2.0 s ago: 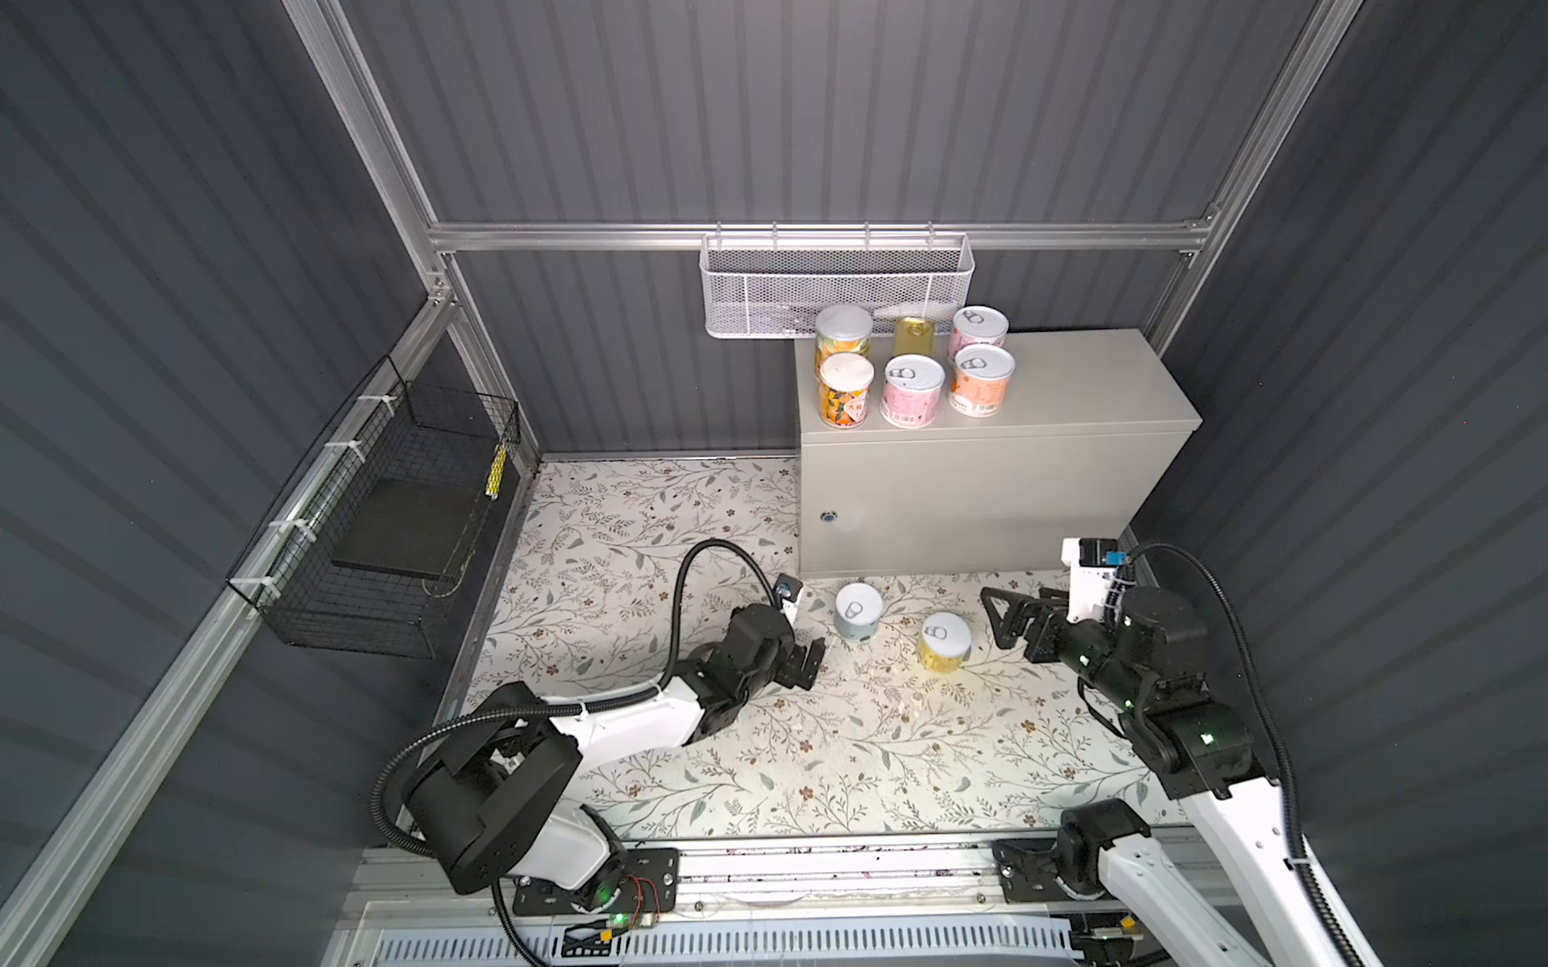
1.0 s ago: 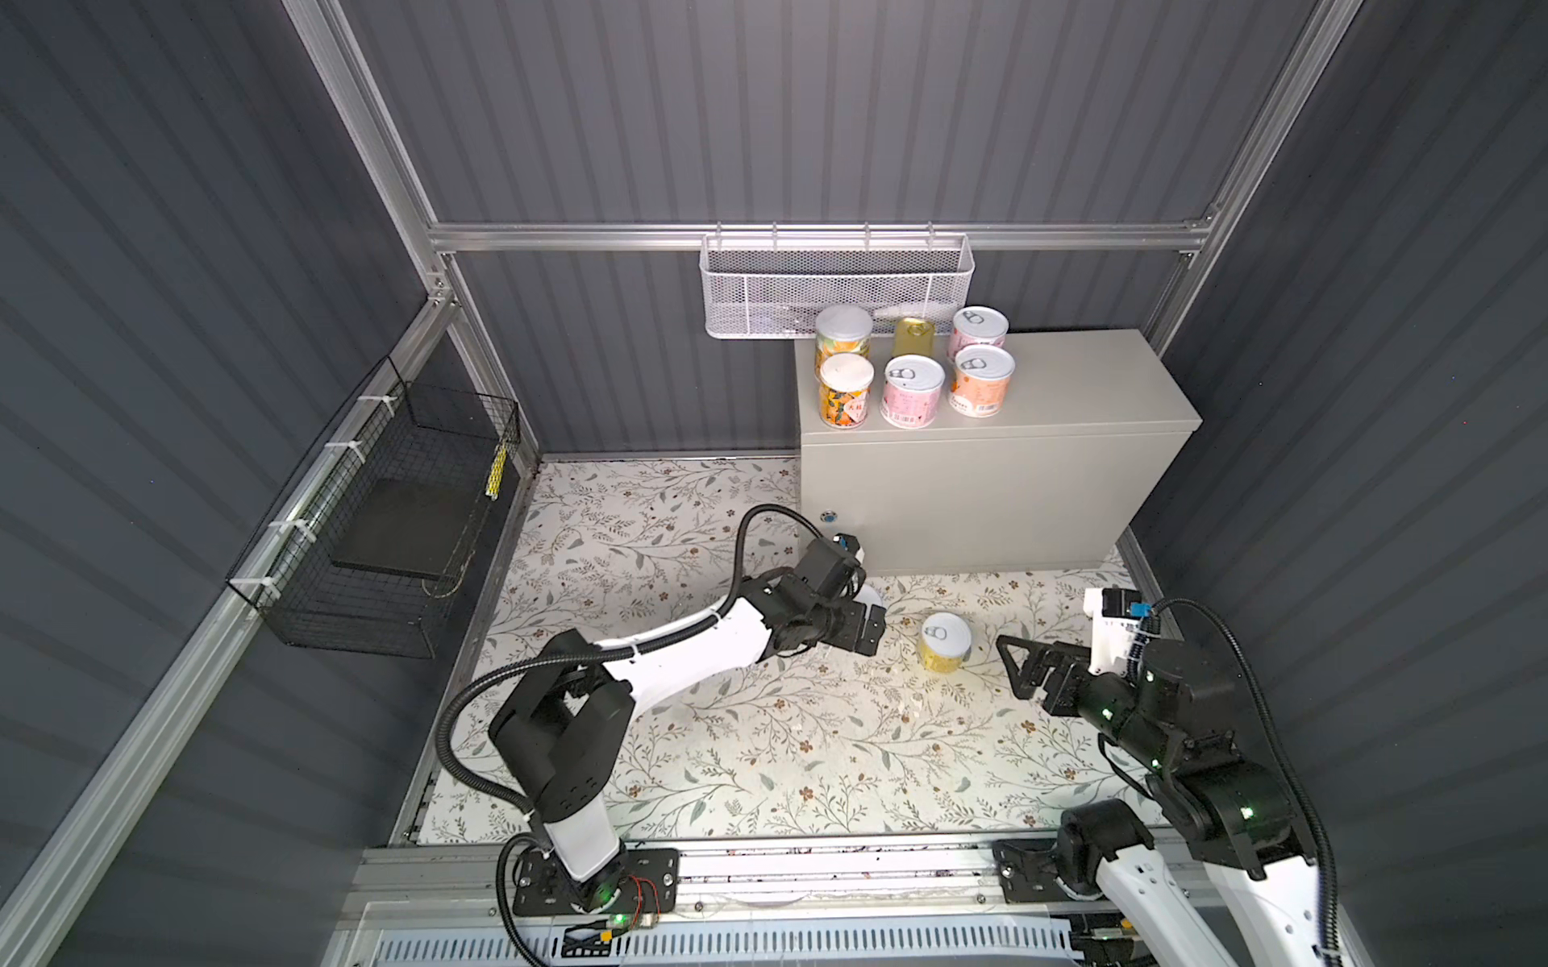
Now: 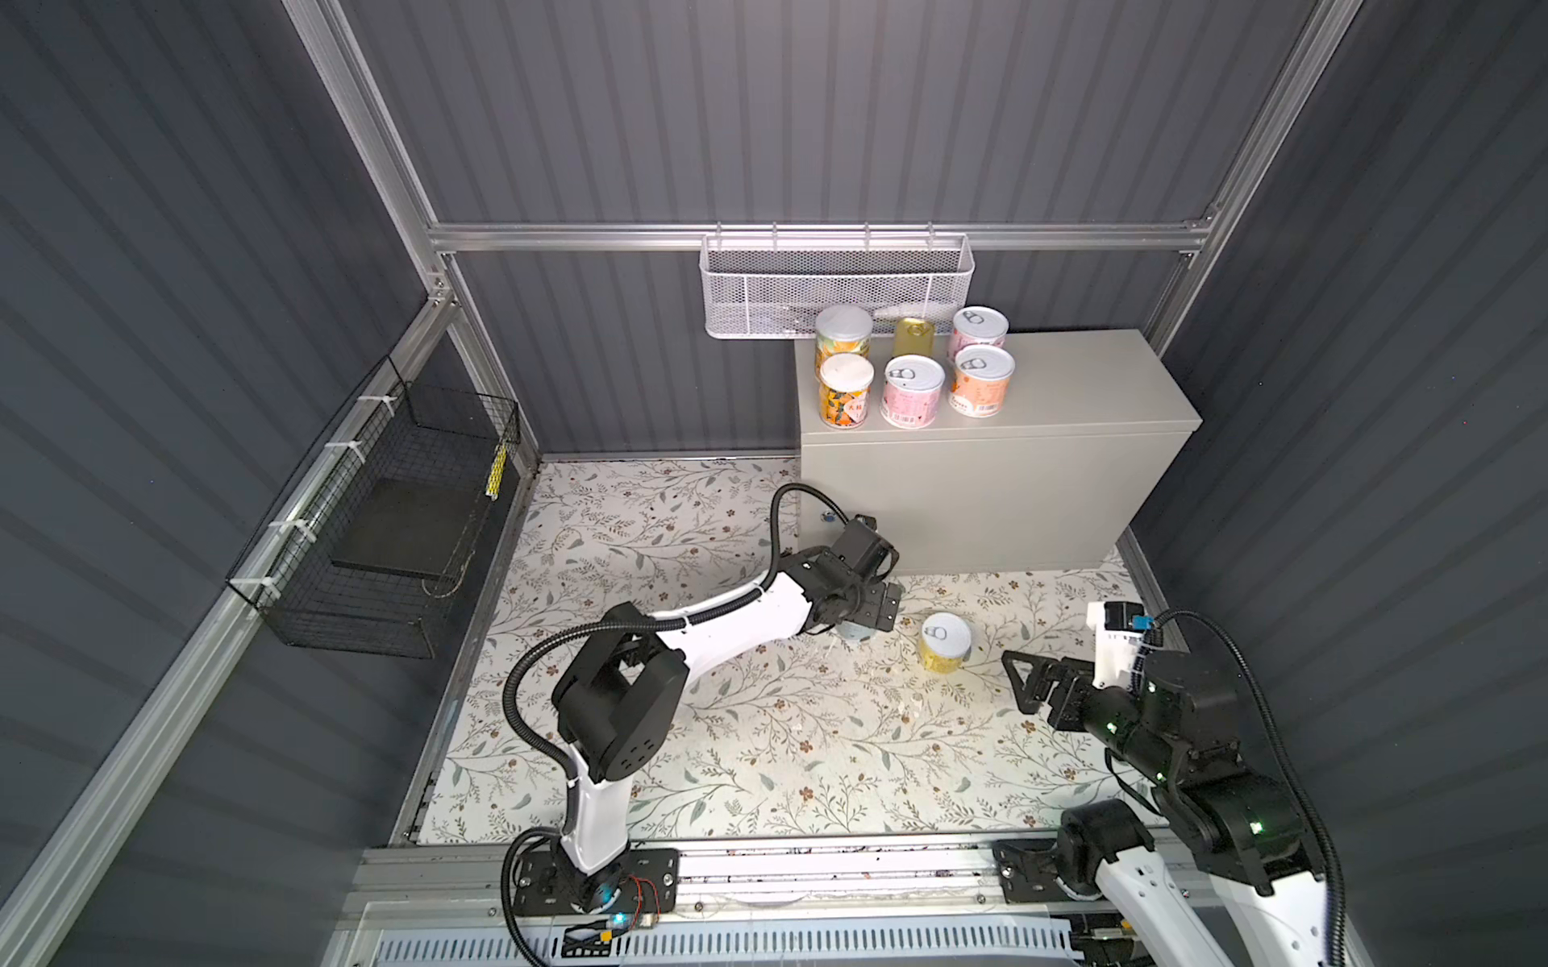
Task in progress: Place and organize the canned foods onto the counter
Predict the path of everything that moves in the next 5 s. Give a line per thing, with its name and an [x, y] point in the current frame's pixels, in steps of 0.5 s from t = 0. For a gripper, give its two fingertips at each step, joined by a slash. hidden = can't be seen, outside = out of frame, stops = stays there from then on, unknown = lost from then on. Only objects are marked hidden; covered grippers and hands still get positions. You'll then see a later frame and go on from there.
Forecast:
light blue can: [859, 612] [859, 612] hidden hidden hidden hidden hidden hidden [825, 614] [825, 623] [824, 632]
robot's left gripper: [833, 589]/[891, 605] [833, 592]/[888, 610] [837, 595]/[888, 614] [838, 603]/[879, 619] [832, 611]/[874, 627] [822, 616]/[864, 632] [790, 620]/[832, 629] [780, 619]/[822, 624] [804, 592]/[846, 598] [798, 603]/[840, 609] [801, 612]/[842, 617]
robot's right gripper: [1004, 654]/[1061, 662] [1003, 653]/[1060, 662] [1003, 652]/[1061, 662] [1003, 654]/[1060, 664] [999, 659]/[1052, 660] [988, 655]/[1042, 657] [932, 672]/[989, 657] [893, 674]/[948, 652] [883, 683]/[933, 652] [845, 679]/[891, 636] [823, 669]/[867, 621]

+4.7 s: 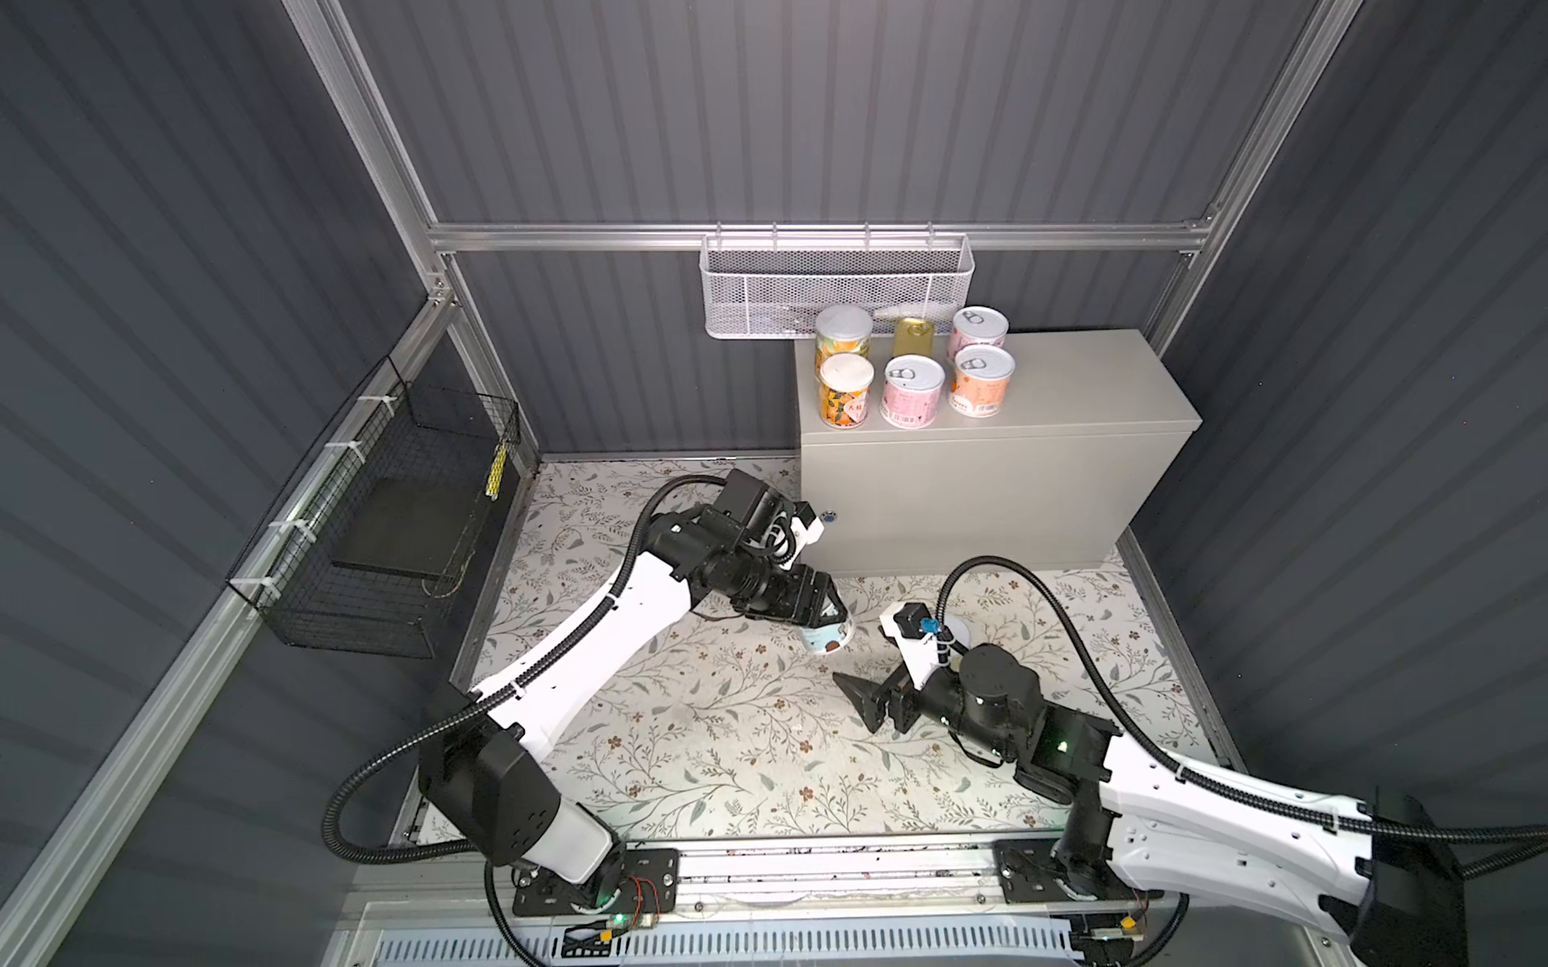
light blue can: [825, 629] [823, 634] [821, 636] [818, 636] [815, 636] [815, 634] [822, 633] [833, 630] [861, 622] [912, 609] [1017, 555]
robot's left gripper: [801, 611]/[843, 616] [800, 614]/[841, 620] [797, 627]/[838, 631] [797, 629]/[838, 634] [794, 630]/[835, 635] [794, 627]/[835, 632] [787, 617]/[841, 626] [779, 610]/[836, 618] [744, 589]/[806, 595] [712, 606]/[776, 612] [709, 612]/[772, 620]
robot's right gripper: [835, 676]/[879, 630] [812, 665]/[856, 616] [793, 657]/[836, 607] [787, 657]/[826, 610] [785, 654]/[818, 613] [785, 650]/[819, 611] [794, 647]/[830, 612] [802, 647]/[839, 614] [824, 641]/[863, 612] [882, 623]/[927, 599] [988, 565]/[1045, 550]

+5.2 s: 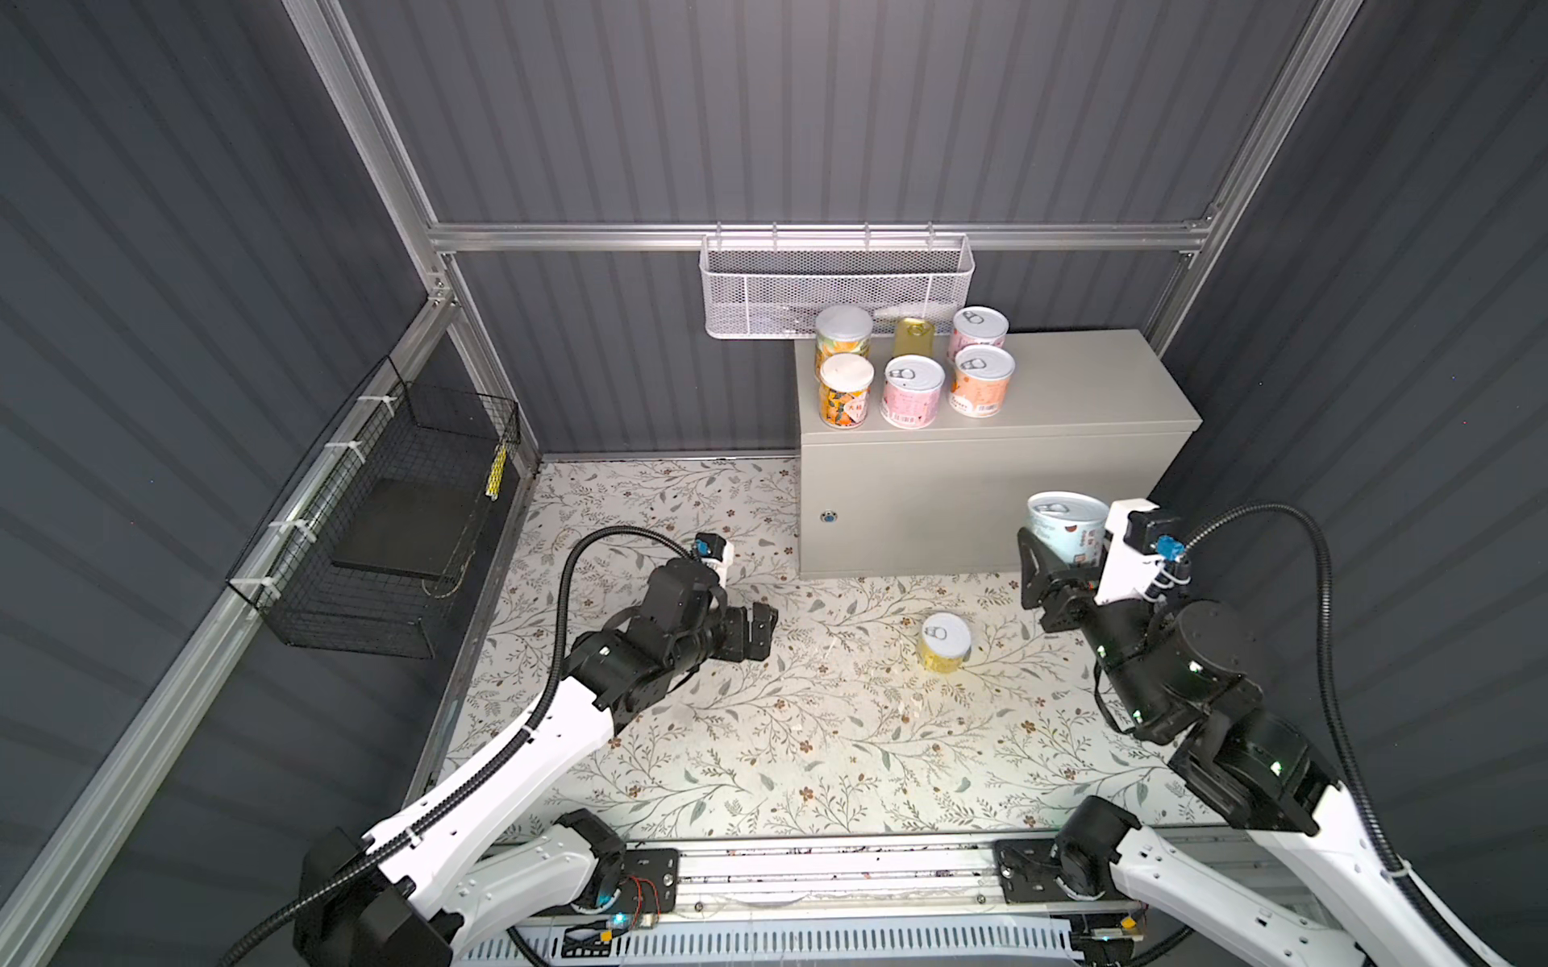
light blue can: [1067, 527] [1075, 452] [1094, 405] [1084, 371] [1069, 338] [1057, 326] [1045, 351] stops
robot's left gripper: [714, 607]/[775, 615] [720, 602]/[781, 613] [710, 598]/[772, 609] [713, 603]/[774, 614] [720, 599]/[780, 611] [724, 594]/[783, 606] [722, 594]/[782, 604] [718, 600]/[779, 607] [738, 585]/[800, 589] [813, 609]/[875, 622] [884, 623]/[946, 642]
robot's right gripper: [1018, 531]/[1081, 523] [1026, 451]/[1087, 445] [1067, 390]/[1124, 393] [1050, 361]/[1099, 364] [1035, 336]/[1080, 339] [1024, 321]/[1068, 324] [1015, 319]/[1069, 323] [1048, 309]/[1113, 312] [1094, 451]/[1171, 458] [1057, 577]/[1119, 589] [1038, 647]/[1089, 657]

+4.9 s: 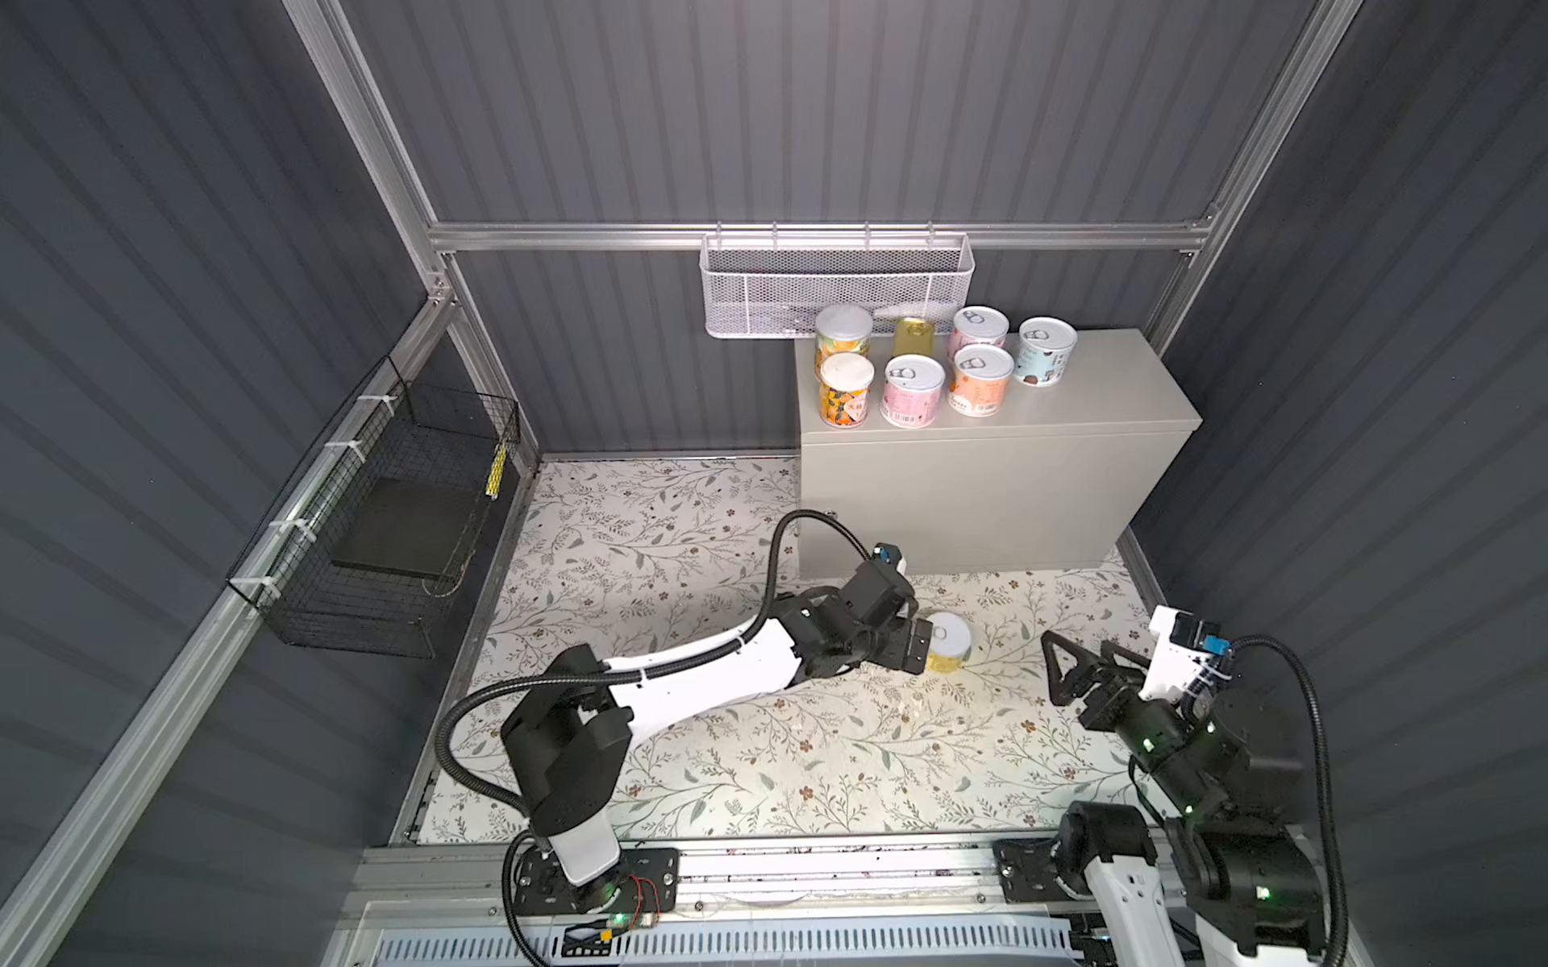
yellow can: [943, 641] [943, 641] [943, 641] [943, 641] [943, 643] [923, 645] [869, 640] [841, 640] [842, 628] [854, 624] [856, 632]
robot's left gripper: [866, 623]/[928, 641] [923, 622]/[985, 642] [921, 621]/[982, 643] [921, 626]/[977, 648] [926, 622]/[970, 640] [913, 624]/[957, 642] [845, 610]/[891, 622] [820, 620]/[866, 631] [821, 605]/[868, 619] [838, 601]/[885, 617] [838, 606]/[885, 623]
robot's right gripper: [1046, 632]/[1101, 644] [1033, 653]/[1081, 666] [1035, 654]/[1083, 670] [1038, 653]/[1086, 670] [1041, 652]/[1090, 671] [1034, 651]/[1084, 664] [1012, 626]/[1055, 636] [938, 641]/[985, 635] [890, 706]/[933, 674] [864, 699]/[908, 656] [850, 678]/[896, 640]

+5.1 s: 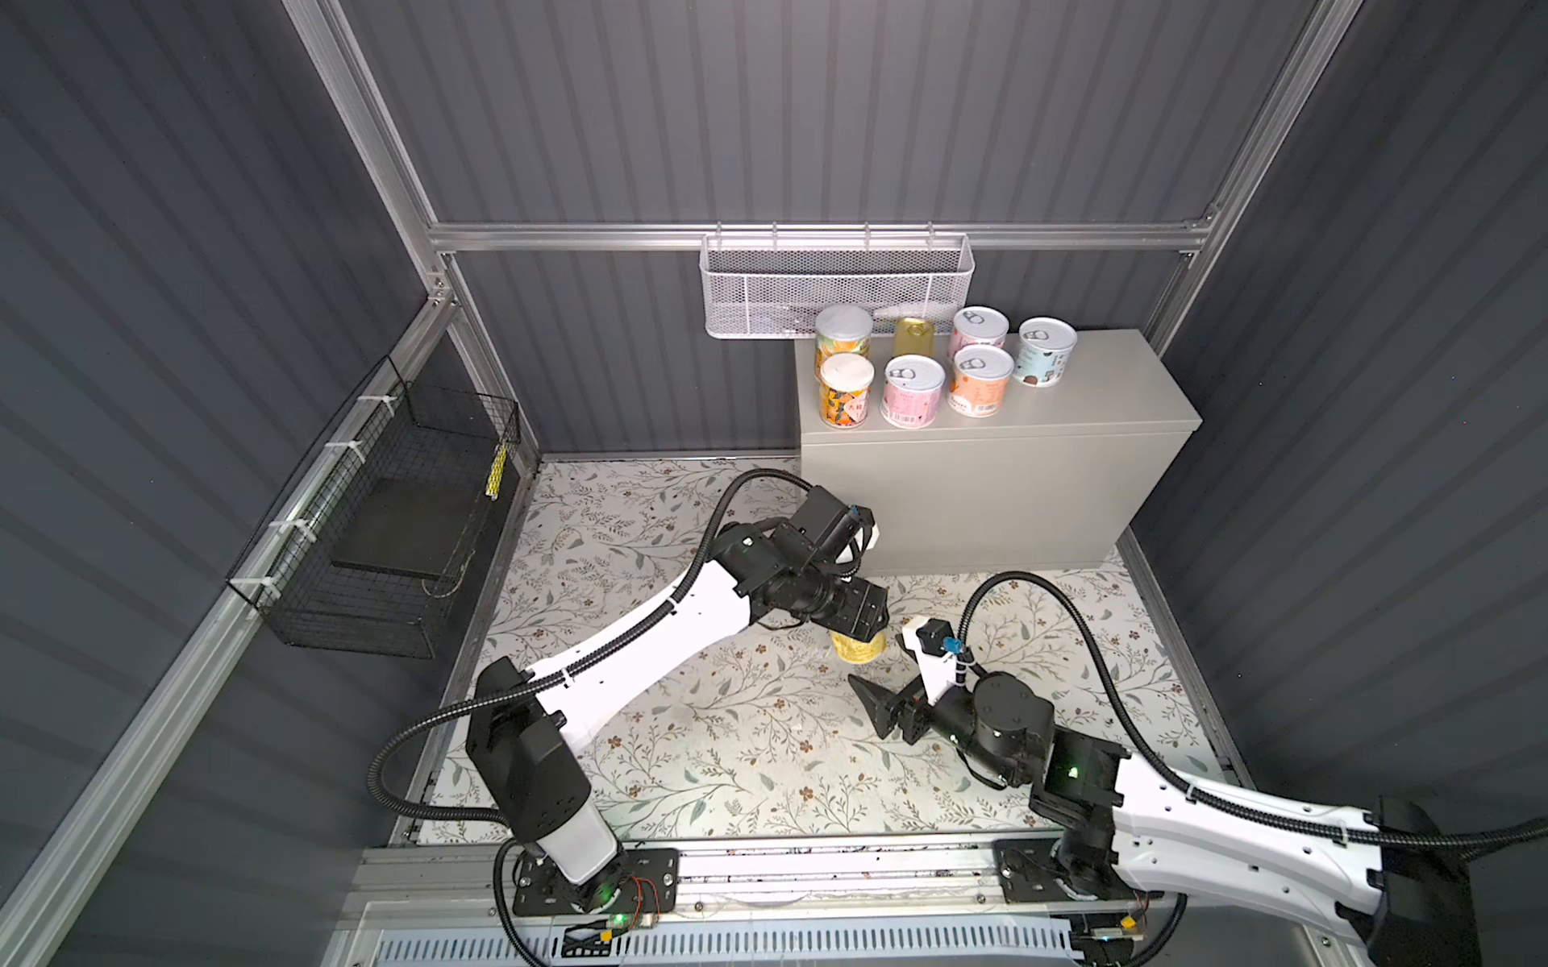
yellow can: [856, 633] [861, 636] [861, 636] [862, 636] [864, 635] [869, 633] [873, 633] [873, 633] [891, 631] [907, 624] [917, 614]
robot's left gripper: [839, 605]/[885, 623] [842, 609]/[888, 626] [841, 611]/[887, 629] [840, 612]/[886, 629] [843, 613]/[888, 630] [848, 614]/[893, 630] [850, 615]/[895, 629] [849, 611]/[893, 624] [837, 604]/[894, 618] [807, 605]/[866, 617] [764, 620]/[826, 630]
robot's right gripper: [850, 677]/[896, 638] [839, 662]/[888, 624] [836, 652]/[881, 618] [827, 646]/[874, 612] [827, 640]/[873, 607] [831, 639]/[878, 606] [835, 639]/[880, 607] [838, 637]/[880, 606] [856, 635]/[899, 609] [877, 630]/[922, 607] [888, 620]/[934, 599]

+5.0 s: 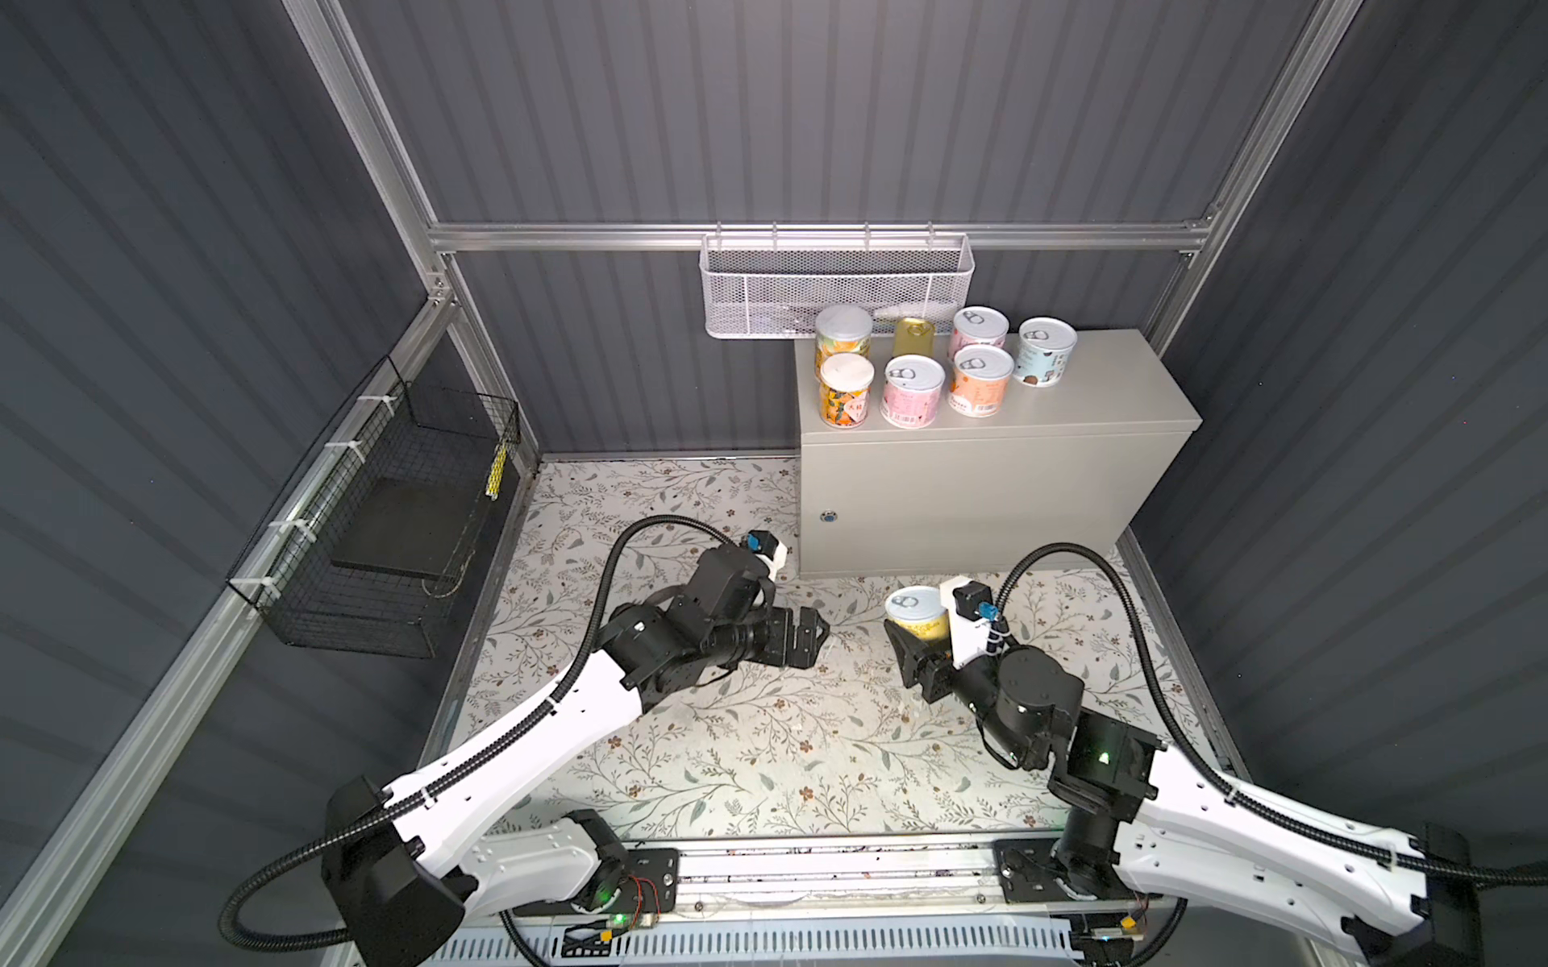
yellow can: [917, 614] [999, 527] [1050, 422] [1078, 364] [1062, 371] [1052, 378] stops
robot's left gripper: [764, 620]/[826, 630] [737, 621]/[799, 626] [708, 639]/[771, 640] [703, 632]/[767, 636] [713, 627]/[777, 632] [714, 619]/[778, 624] [685, 604]/[750, 603] [598, 598]/[660, 585] [590, 600]/[649, 592] [595, 602]/[653, 596] [603, 587]/[660, 583]
robot's right gripper: [888, 620]/[934, 599] [962, 526]/[1014, 517] [1022, 394]/[1074, 396] [1049, 342]/[1098, 351] [1033, 351]/[1080, 360] [1025, 353]/[1087, 360] [1060, 424]/[1132, 429] [1041, 569]/[1105, 586] [1037, 583]/[1099, 603] [1031, 568]/[1092, 585] [1019, 571]/[1079, 584]

